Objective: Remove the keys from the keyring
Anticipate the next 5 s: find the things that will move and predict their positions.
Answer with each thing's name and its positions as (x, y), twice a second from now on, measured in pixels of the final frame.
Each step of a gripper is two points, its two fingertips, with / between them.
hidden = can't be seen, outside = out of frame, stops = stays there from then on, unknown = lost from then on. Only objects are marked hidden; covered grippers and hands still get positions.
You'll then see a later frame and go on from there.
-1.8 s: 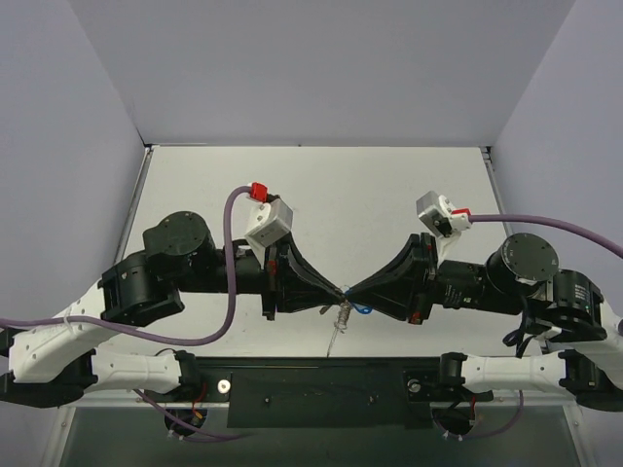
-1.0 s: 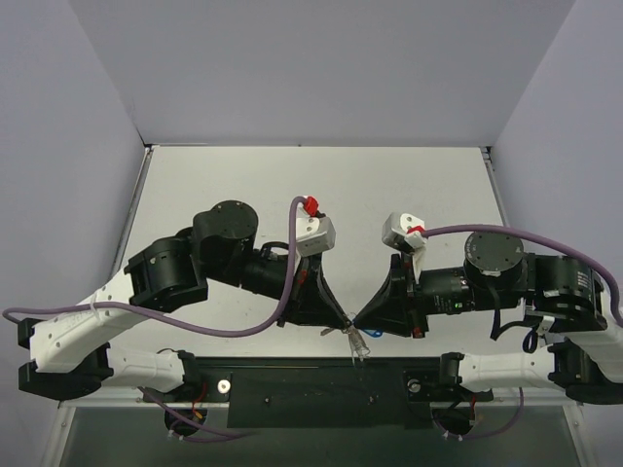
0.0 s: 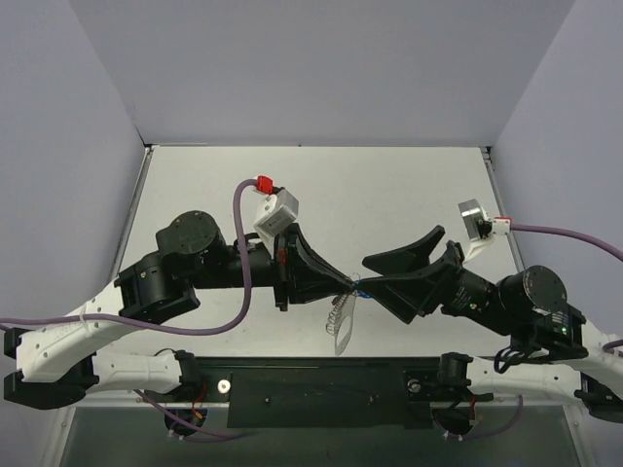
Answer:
metal keyring plate with small rings: (342, 319) (348, 306) (356, 299) (355, 303) (340, 334) (339, 347) (343, 341) (346, 336) (347, 330) stops
blue key tag: (363, 289) hidden (364, 275) (366, 281) hidden hidden hidden (356, 311) (360, 306) (360, 298) hidden
silver key: (341, 296) (344, 280) (342, 277) (340, 285) (334, 310) (329, 327) (330, 328) (335, 321) (337, 313) stops
robot's left gripper: (352, 286)/(352, 286) (354, 269)/(354, 269) (351, 264)/(351, 264) (350, 271)/(350, 271) (347, 302)/(347, 302) (344, 324)/(344, 324) (343, 324)/(343, 324) (346, 316)/(346, 316) (350, 306)/(350, 306) (349, 299)/(349, 299) (349, 299)/(349, 299)
robot's right gripper: (358, 279)/(360, 261) (349, 262)/(349, 257) (347, 253)/(347, 252) (346, 260)/(346, 260) (344, 292)/(344, 292) (340, 316)/(340, 316) (354, 323)/(355, 301) (362, 295)/(362, 285) (350, 286)/(350, 282) (355, 286)/(354, 282) (346, 286)/(346, 286)

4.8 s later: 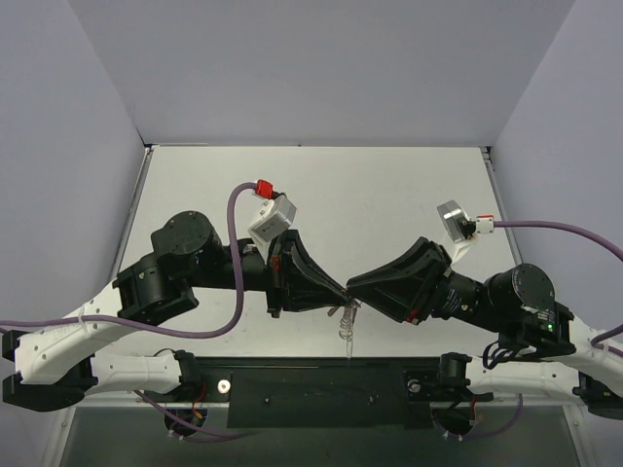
metal keyring plate with small rings: (348, 329) (345, 333) (342, 336) (333, 346) (328, 357) (326, 349) (337, 326) (343, 318) (342, 321) stops
blue key tag: hidden hidden (351, 312) (345, 326) (341, 337) hidden (343, 309) (345, 294) (345, 288) (348, 290) (351, 292)
silver key: (337, 307) (333, 313) (329, 318) (322, 330) (315, 339) (315, 332) (320, 317) (325, 304) (327, 299) (330, 300) (332, 302)
robot's left gripper: (349, 299)/(349, 299) (348, 301)/(348, 301) (343, 308)/(343, 308) (335, 322)/(335, 322) (329, 338)/(329, 338) (329, 330)/(329, 330) (334, 306)/(334, 306) (334, 293)/(334, 293) (339, 289)/(339, 289) (341, 290)/(341, 290) (345, 294)/(345, 294)
robot's right gripper: (346, 286)/(345, 284) (348, 289)/(348, 289) (345, 300)/(345, 300) (337, 318)/(337, 318) (333, 336)/(333, 336) (343, 331)/(350, 302) (333, 312)/(338, 295) (349, 303)/(351, 284) (339, 304)/(342, 287) (348, 306)/(350, 285) (349, 296)/(352, 274)

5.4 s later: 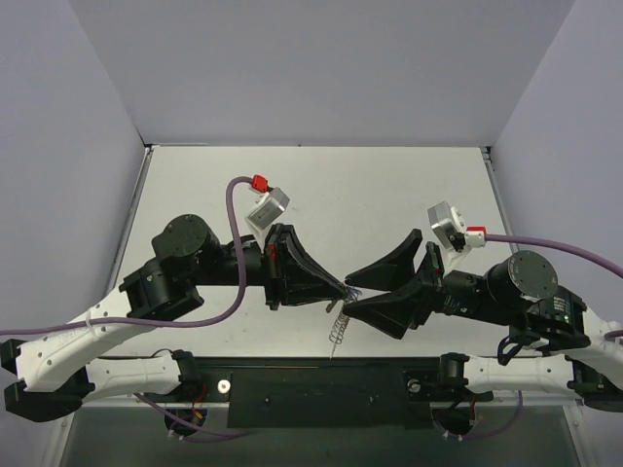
metal keyring plate with small rings: (340, 325) (345, 306) (320, 297) (326, 307) (331, 320) (329, 328) (329, 335) (331, 336) (329, 335) (320, 339) (322, 340)
blue key tag: (353, 293) (355, 280) (319, 265) (318, 278) (329, 293) (333, 296) (337, 305) (341, 308) (341, 309) (335, 321) (338, 320)
silver key: (334, 303) (335, 290) (309, 278) (309, 286) (315, 308) (321, 315) (320, 316) (321, 317) (317, 315) (308, 326) (310, 324)
robot's left gripper: (345, 291)/(345, 291) (343, 276)/(343, 276) (318, 267)/(318, 267) (310, 283)/(310, 283) (325, 297)/(325, 297) (332, 304)/(332, 304) (330, 307)/(330, 307) (331, 306)/(331, 306) (328, 304)/(328, 304) (321, 316)/(321, 316) (323, 314)/(323, 314)
robot's right gripper: (341, 303)/(342, 281) (343, 290)/(348, 272) (352, 288)/(355, 272) (351, 287)/(354, 273) (339, 296)/(340, 283) (329, 299)/(329, 288) (335, 302)/(334, 291) (331, 302)/(331, 302) (331, 304)/(331, 304) (325, 319)/(325, 319) (327, 316)/(327, 316)

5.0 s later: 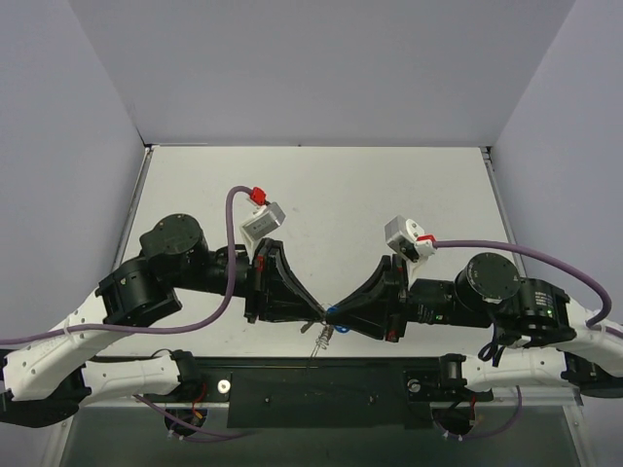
metal keyring plate with small rings: (322, 340) (321, 343) (320, 329) stops
blue key tag: (338, 320) (334, 322) (333, 308) (332, 307) (330, 310) (331, 308) (331, 305) (330, 303) hidden hidden hidden
silver key: (311, 324) (311, 327) (313, 313) (312, 310) (313, 308) (315, 303) stops
robot's right gripper: (328, 316)/(328, 316) (323, 317)/(323, 317) (325, 303)/(325, 303) (324, 303)/(324, 303) (321, 304)/(321, 304) (321, 302)/(321, 302) (322, 300)/(322, 300) (322, 305)/(322, 305) stops

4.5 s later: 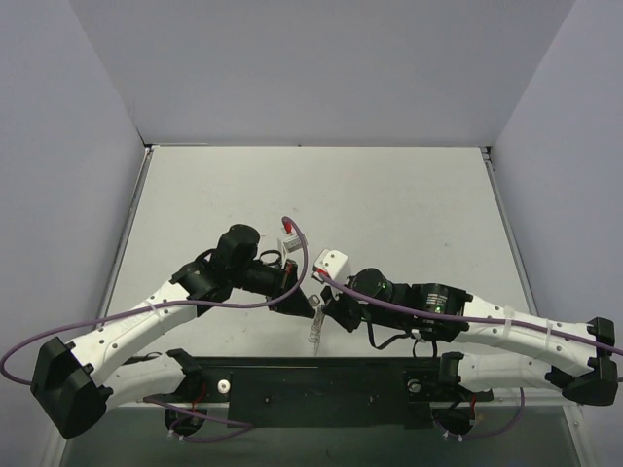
metal keyring plate with small rings: (317, 329) (320, 327) (322, 325) (322, 319) (320, 313) (322, 310) (323, 310) (321, 302) (331, 290) (330, 292) (325, 286)
blue key tag: hidden hidden hidden hidden hidden hidden (334, 294) (336, 291) (341, 281) (341, 274) (342, 270)
silver key: (313, 303) (315, 300) (317, 297) (318, 293) (320, 291) (324, 288) (328, 282) (330, 274) (332, 264) (333, 259) (334, 254)
robot's left gripper: (315, 313)/(315, 313) (315, 312)/(315, 312) (317, 309)/(317, 309) (326, 304)/(326, 304) (326, 302)/(326, 302) (327, 300)/(327, 300) (334, 294)/(334, 294) (337, 286)/(337, 286) (339, 278)/(339, 278) (341, 275)/(341, 275) (343, 266)/(343, 266)
robot's right gripper: (322, 309)/(322, 309) (324, 306)/(324, 306) (326, 304)/(326, 304) (328, 299)/(328, 299) (333, 301)/(336, 295) (341, 300)/(355, 286) (334, 286)/(342, 277) (335, 284)/(343, 274) (353, 280)/(360, 267) (338, 276)/(342, 267) (342, 267)/(345, 259)

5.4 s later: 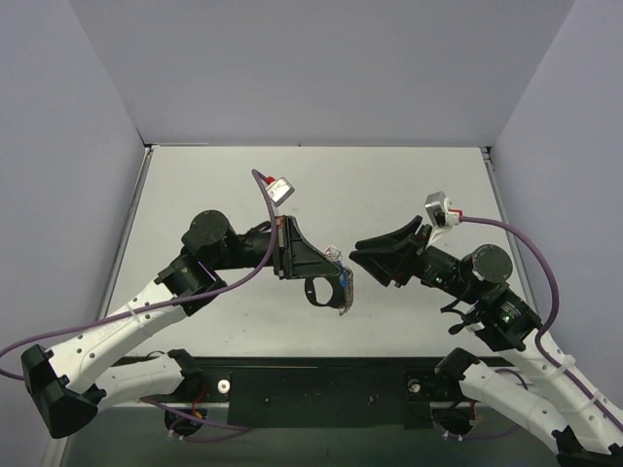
metal keyring plate with small rings: (329, 289) (324, 287) (323, 307) (325, 308) (322, 310) (321, 308) (327, 306) stops
blue key tag: (343, 277) (342, 276) (338, 291) (337, 301) (339, 298) (340, 297) (340, 297) (340, 297) (339, 296) (344, 294) (352, 290)
silver key: (333, 256) (332, 257) (331, 270) (330, 278) stops
robot's left gripper: (341, 270)/(341, 270) (342, 268)/(342, 268) (336, 292)/(336, 292) stops
robot's right gripper: (350, 251)/(354, 245) (346, 255)/(348, 248) (344, 243)/(340, 235) (348, 259)/(339, 252) (335, 281)/(329, 273) (334, 281)/(329, 273) (338, 279)/(332, 271) (341, 269)/(336, 261) (340, 272)/(333, 264) (336, 276)/(329, 268) (327, 273)/(321, 264)

